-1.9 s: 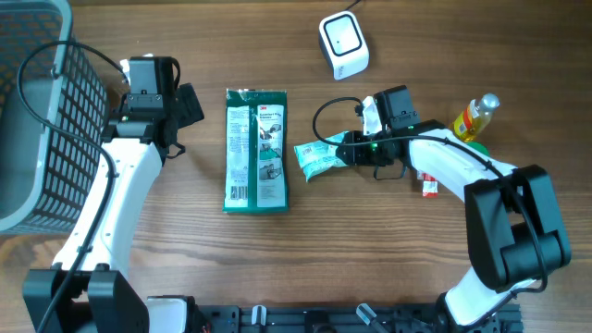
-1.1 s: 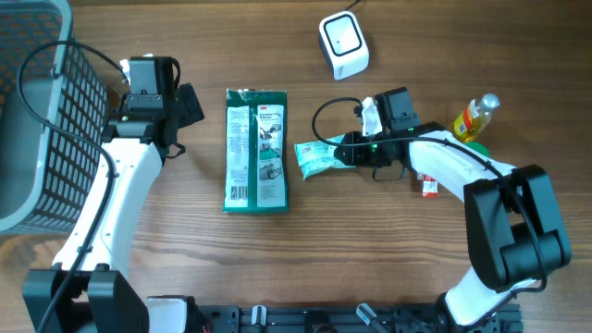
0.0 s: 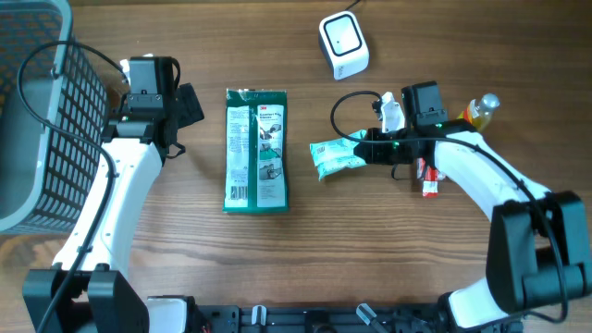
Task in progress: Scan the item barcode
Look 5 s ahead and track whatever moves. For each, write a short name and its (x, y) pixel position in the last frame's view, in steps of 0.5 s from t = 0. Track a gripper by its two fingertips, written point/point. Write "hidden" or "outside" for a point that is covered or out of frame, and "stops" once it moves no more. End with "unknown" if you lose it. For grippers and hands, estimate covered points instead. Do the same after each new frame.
robot's right gripper: (357, 151)/(357, 152) (357, 153)/(357, 153) (355, 153)/(356, 153) (354, 153)/(355, 153) (353, 154)/(354, 154) (365, 135)/(365, 135) (399, 47)/(400, 47) (365, 10)/(366, 9) (366, 7)/(366, 6) (361, 16)/(361, 15) (340, 43)/(341, 42)

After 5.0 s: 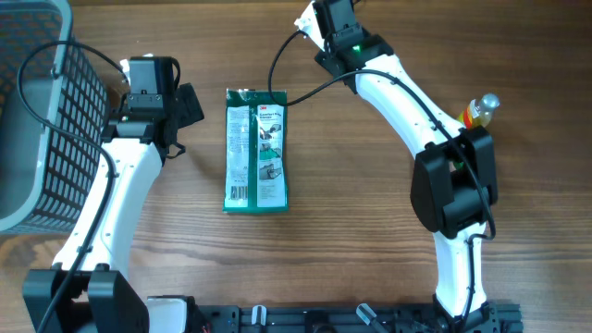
mint green wipes packet: hidden hidden hidden hidden (374, 163) (384, 159) (393, 155) stops
robot's right gripper: (340, 43)/(341, 42) (350, 51)/(351, 51) (372, 126)/(373, 126) (374, 151)/(383, 144) (350, 131)/(367, 129) (332, 159)/(346, 161) (364, 169)/(379, 170) (288, 153)/(302, 151) (261, 163)/(297, 154) stops

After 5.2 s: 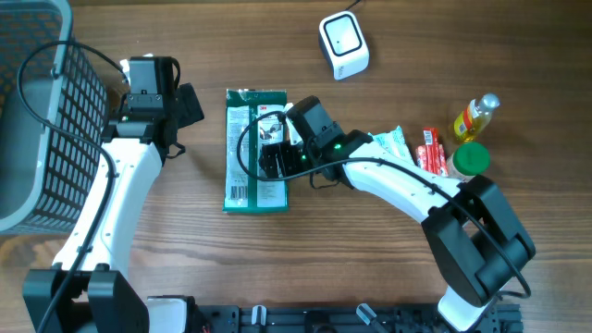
green 3M glove package: (256, 151) (256, 151) (256, 151) (256, 151) (256, 151) (256, 151) (256, 151) (256, 151) (256, 151) (269, 149) (274, 148)
robot's left gripper: (139, 115)/(185, 101) (139, 115)/(185, 101) (139, 115)/(185, 101) (139, 115)/(185, 101) (139, 115)/(185, 101) (139, 115)/(185, 101) (168, 112)/(212, 99) (207, 134)/(207, 134) (224, 155)/(224, 155) (242, 158)/(243, 158) (242, 157)/(245, 156)
robot's right gripper: (261, 163)/(297, 154) (261, 163)/(297, 154) (261, 163)/(297, 154) (261, 163)/(297, 154) (261, 163)/(297, 154) (261, 162)/(297, 153) (257, 160)/(293, 154) (281, 154)/(303, 153) (282, 157)/(303, 155) (284, 162)/(305, 160) (284, 168)/(303, 167)

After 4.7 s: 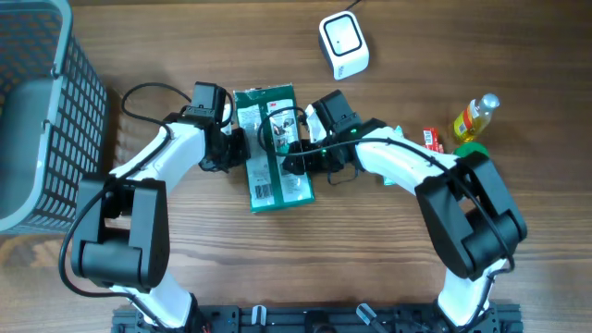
robot's left gripper: (243, 158)/(244, 158) (242, 157)/(245, 156) (248, 150)/(249, 150) (247, 152)/(248, 152) (247, 153)/(247, 153) (254, 151)/(254, 151) (254, 150)/(254, 150) stops
robot's right gripper: (285, 166)/(305, 165) (283, 168)/(302, 167) (283, 168)/(302, 167) (281, 165)/(302, 165) (281, 165)/(302, 164) (282, 164)/(303, 162) (283, 164)/(304, 162) (283, 161)/(299, 161) (280, 165)/(291, 166) (273, 171)/(284, 171) (276, 175)/(277, 175)

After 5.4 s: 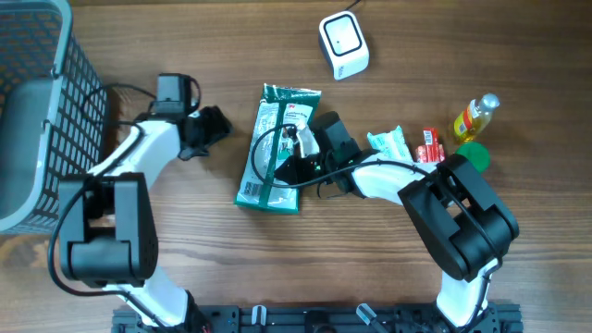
green 3M glove package: (278, 149) (282, 155) (294, 89) (303, 24) (322, 14) (314, 17) (317, 14) (312, 30) (330, 65) (355, 107) (381, 150)
robot's right gripper: (276, 175)/(277, 175) (287, 181)/(287, 181) (319, 101)/(320, 100) (337, 28)/(337, 27) (331, 9)/(331, 8) (331, 29)/(331, 29) (332, 19)/(332, 19) (335, 36)/(335, 36) (330, 50)/(330, 49) (348, 113)/(348, 112) (378, 174)/(382, 173)

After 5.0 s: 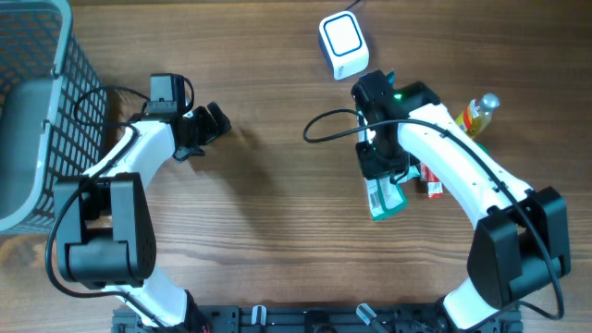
green 3M glove package: (381, 150) (372, 164) (368, 165) stops
robot's right gripper: (378, 174)/(382, 173) (363, 177)/(397, 172) (367, 162)/(412, 155) (347, 119)/(391, 116) (339, 96)/(383, 93) (340, 89)/(386, 87) (386, 51)/(446, 53) (512, 77)/(578, 87) (484, 173)/(554, 162) (417, 171)/(469, 160) (405, 181)/(454, 166)

